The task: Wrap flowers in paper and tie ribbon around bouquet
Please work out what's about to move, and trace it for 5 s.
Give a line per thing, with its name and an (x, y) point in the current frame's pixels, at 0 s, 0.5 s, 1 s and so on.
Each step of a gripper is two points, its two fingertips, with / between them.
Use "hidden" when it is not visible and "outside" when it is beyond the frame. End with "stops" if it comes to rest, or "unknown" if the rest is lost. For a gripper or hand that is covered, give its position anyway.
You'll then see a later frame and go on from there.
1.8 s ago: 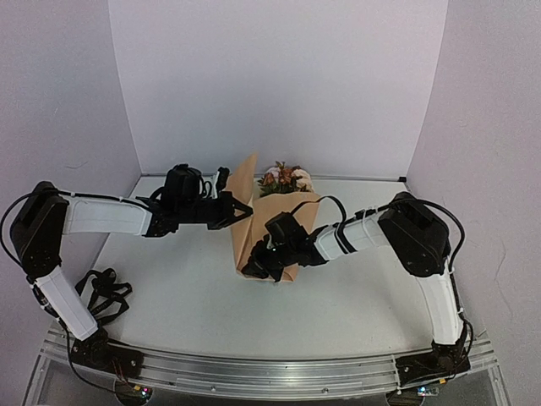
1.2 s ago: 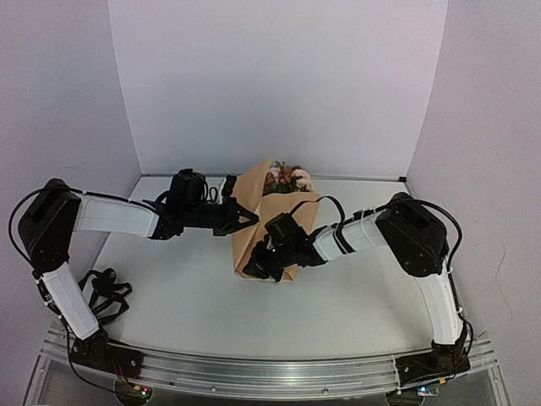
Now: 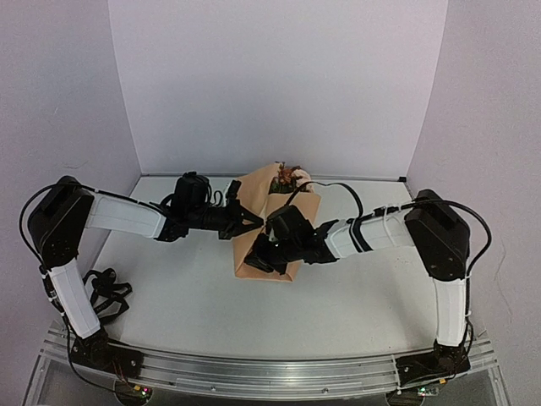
left gripper: (264, 221)/(263, 224) (274, 221)/(273, 225) (284, 228)/(282, 231) (283, 228)/(280, 232) (280, 226)/(275, 232) (276, 228)/(270, 234) (271, 234)/(266, 239) (266, 240)/(262, 245) (261, 249)/(258, 253) (258, 261)/(255, 265) (257, 262)/(255, 266)
right gripper: (244, 260)/(248, 264) (277, 248)/(282, 251) (292, 221)/(305, 231) (296, 215)/(307, 226) (300, 217)/(305, 224) (303, 219)/(305, 224) (303, 220)/(306, 225) (304, 222)/(306, 227) (305, 223)/(307, 228) (306, 225)/(309, 230) (304, 226)/(314, 233)

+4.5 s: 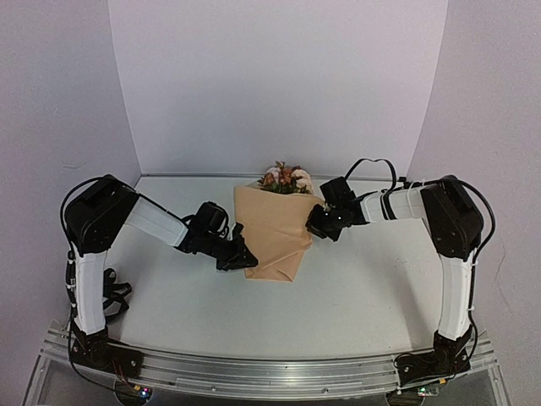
left gripper: (258, 261)/(255, 265) (257, 262)/(255, 266) (257, 262)/(255, 266) (257, 262)/(255, 266) (253, 267)/(251, 270) (249, 271)/(247, 275) (249, 272)/(246, 276) (249, 272)/(246, 276) (247, 266)/(245, 269) (247, 256)/(244, 260) (246, 246)/(244, 250)
right gripper: (306, 225)/(309, 230) (304, 226)/(314, 233) (298, 224)/(308, 230) (269, 250)/(274, 255) (267, 252)/(272, 256) (265, 253)/(270, 257) (254, 260)/(259, 264) (249, 266)/(254, 270) stops

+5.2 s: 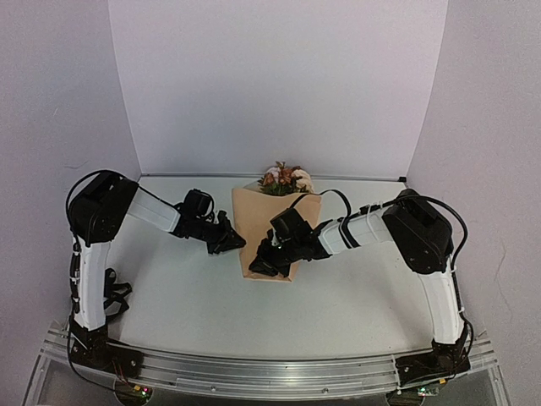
black printed ribbon: (105, 294) (104, 294) (104, 294) (103, 294) (103, 294) (103, 294) (103, 294) (104, 294) (136, 282) (221, 252) (227, 255)
left gripper: (246, 242)/(243, 246) (241, 224)/(239, 228) (236, 207)/(234, 210) (234, 192)/(232, 195) (220, 173)/(217, 180) (173, 214)/(164, 227) (122, 268)/(111, 277) (114, 276)/(107, 282) (169, 264)/(165, 267) (310, 249)/(305, 253) (253, 250)/(243, 257)
right gripper: (249, 267)/(254, 271) (249, 267)/(254, 271) (249, 267)/(254, 271) (249, 267)/(254, 271) (253, 256)/(262, 261) (267, 239)/(282, 247) (273, 248)/(289, 254) (276, 252)/(291, 259) (297, 248)/(307, 254) (349, 234)/(352, 242) (305, 233)/(313, 237)

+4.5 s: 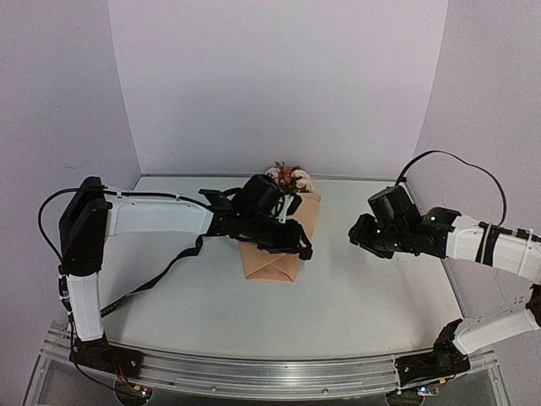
black printed ribbon: (221, 252) (227, 255) (233, 257) (235, 258) (236, 258) (231, 262) (226, 265) (225, 266) (225, 266) (225, 267) (239, 271)
left gripper: (310, 249)/(305, 253) (253, 250)/(243, 257) (195, 251)/(181, 261) (186, 254)/(176, 261) (187, 255)/(182, 260) (177, 247)/(171, 252) (166, 240)/(161, 245) stops
right gripper: (349, 234)/(352, 242) (305, 233)/(313, 237) (261, 232)/(275, 231) (255, 241)/(270, 240) (259, 254)/(274, 254) (272, 266)/(284, 265) (284, 278)/(294, 277) (277, 257)/(285, 255) (273, 256)/(281, 253) (277, 259)/(282, 259) (320, 250)/(326, 251)

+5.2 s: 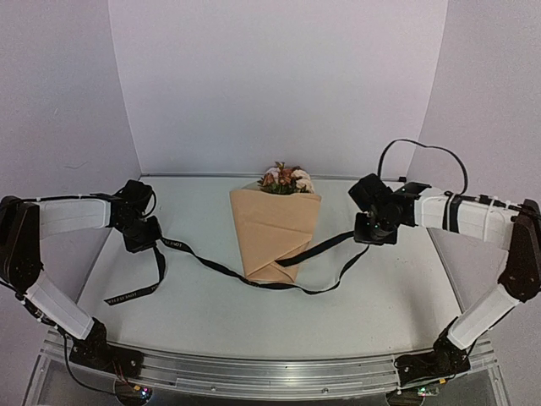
black printed ribbon: (250, 274) (271, 277) (273, 279) stops
left gripper: (160, 240)/(155, 246) (166, 250)/(161, 255) (168, 252)/(160, 259) (170, 254)/(158, 263) (188, 247)/(173, 258) (225, 229)/(208, 241) (241, 218)/(226, 229) (249, 214)/(236, 223) (251, 216)/(238, 223) (253, 219)/(240, 223) (252, 222)/(239, 226)
right gripper: (355, 241)/(362, 243) (395, 252)/(401, 256) (402, 254)/(409, 260) (406, 256)/(416, 262) (379, 252)/(395, 260) (318, 240)/(343, 251) (304, 229)/(322, 241) (297, 223)/(312, 233) (299, 222)/(311, 228) (300, 220)/(310, 222) (303, 227)/(314, 230)

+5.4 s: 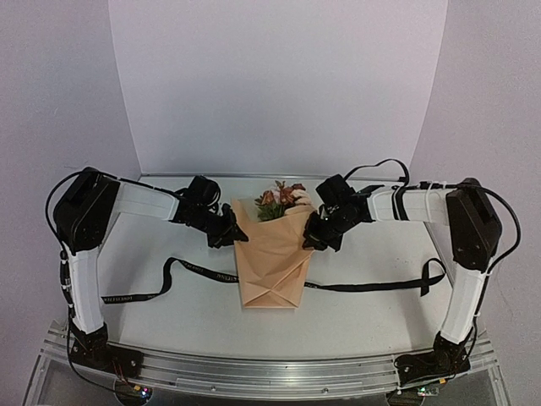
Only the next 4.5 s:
tan wrapping paper: (273, 254) (272, 278) (275, 281) (275, 281) (275, 281) (275, 281) (275, 281) (273, 281) (270, 280) (267, 280)
pink and rust flower bunch: (280, 219) (280, 236) stops
left gripper: (249, 239)/(236, 243) (242, 260)/(232, 263) (241, 253)/(229, 263) (208, 269)/(198, 282) (175, 284)/(167, 302) (157, 281)/(149, 296) (143, 273)/(134, 284) (137, 265)/(128, 274) (134, 259)/(127, 266) (131, 252)/(126, 257)
right gripper: (303, 246)/(314, 249) (303, 269)/(314, 272) (304, 259)/(324, 271) (335, 261)/(358, 278) (367, 263)/(392, 285) (384, 267)/(410, 295) (397, 272)/(425, 306) (406, 272)/(431, 305) (413, 270)/(433, 299) (420, 267)/(435, 292)

